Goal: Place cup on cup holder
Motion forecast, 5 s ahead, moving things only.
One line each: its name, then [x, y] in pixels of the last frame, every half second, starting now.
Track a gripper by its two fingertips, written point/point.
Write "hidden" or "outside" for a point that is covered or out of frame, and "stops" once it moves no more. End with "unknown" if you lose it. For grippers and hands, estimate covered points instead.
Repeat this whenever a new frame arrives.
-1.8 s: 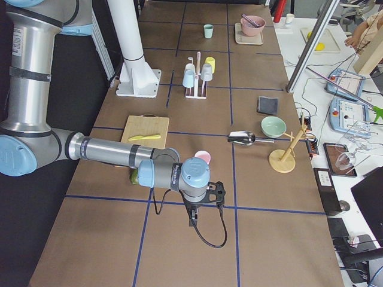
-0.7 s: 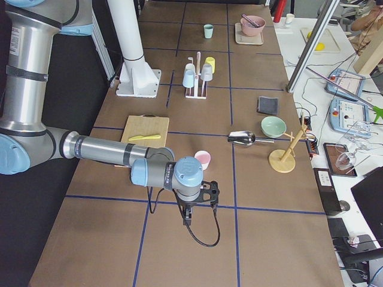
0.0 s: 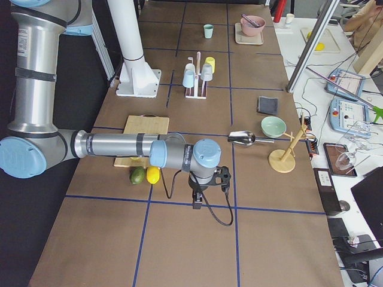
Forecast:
robot's left gripper: outside outside outside outside/[218, 2] [225, 2]/[222, 8] [228, 11]/[226, 17] [225, 20]/[221, 26] [220, 28]/[215, 33] [214, 29]/[210, 35] [210, 30]/[206, 36] [208, 30]/[204, 36]
robot's right gripper: [198, 179]/[198, 199] [201, 172]/[201, 191] [213, 163]/[211, 181] [218, 155]/[217, 172] [220, 155]/[220, 171] [217, 156]/[216, 172] [212, 156]/[211, 172] [207, 156]/[206, 172] [205, 156]/[203, 171] [203, 156]/[201, 172] [201, 157]/[200, 170]

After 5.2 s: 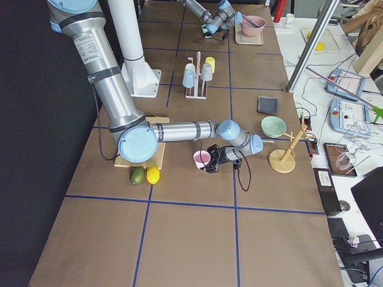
pink cup: [202, 160] [209, 145] [214, 132] [215, 120] [219, 114] [225, 110] [229, 104] [226, 91] [220, 76] [216, 75] [212, 74]
mint green cup: [208, 31] [211, 26] [215, 22] [221, 18] [223, 18] [220, 20] [215, 24] [202, 32] [194, 39] [193, 43] [192, 48]
robot's left gripper: [207, 30]/[203, 36] [207, 28]/[204, 32] [216, 23]/[213, 27] [224, 20]/[219, 23] [229, 19]/[223, 22] [229, 23]/[221, 25] [223, 26]/[214, 29] [209, 33]/[199, 36] [202, 40]/[193, 41] [200, 43]/[191, 44] [201, 49]/[192, 51]
robot's right gripper: [201, 157]/[201, 168] [210, 146]/[210, 158] [217, 129]/[218, 140] [215, 116]/[221, 126] [216, 108]/[225, 117] [222, 107]/[232, 113] [226, 99]/[238, 103] [223, 85]/[234, 88] [218, 66]/[228, 69] [217, 52]/[227, 56] [216, 52]/[226, 56]

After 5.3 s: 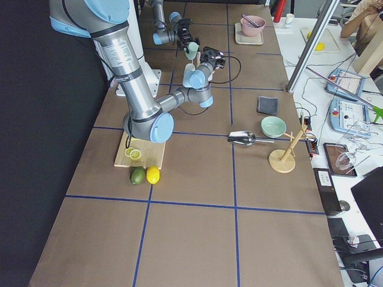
pink cup: [209, 73] [209, 74] [208, 75] [207, 76] [206, 77] [206, 78] stops
mint green cup: [191, 51] [191, 54] [191, 57] [190, 60] stops
robot's left gripper: [199, 51]/[190, 53] [197, 53]/[188, 55] [197, 53]/[189, 55] [199, 52]/[187, 55] [199, 51]/[187, 53] [204, 38]/[191, 41] [217, 31]/[205, 36] [232, 26]/[221, 33] [239, 14]/[230, 20] [234, 3]/[230, 10] [223, 1]/[221, 8]
robot's right gripper: [213, 54]/[223, 57] [208, 57]/[217, 60] [206, 60]/[216, 63] [206, 61]/[216, 65] [205, 62]/[215, 65] [202, 63]/[212, 67] [201, 64]/[214, 68] [211, 62]/[225, 65] [226, 66]/[240, 71] [235, 77]/[247, 84] [235, 96]/[245, 104]

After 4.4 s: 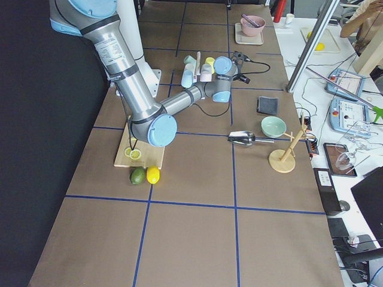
robot's left gripper: [235, 4]/[230, 10] [224, 2]/[222, 9] outside/[220, 2] outside outside outside outside stops
robot's right gripper: [233, 75]/[246, 81] [236, 92]/[246, 101] [233, 105]/[242, 114] [233, 116]/[240, 128] [241, 141]/[242, 157] [218, 173]/[216, 193] [193, 190]/[192, 212] [193, 192]/[193, 214] [197, 190]/[197, 212] stops

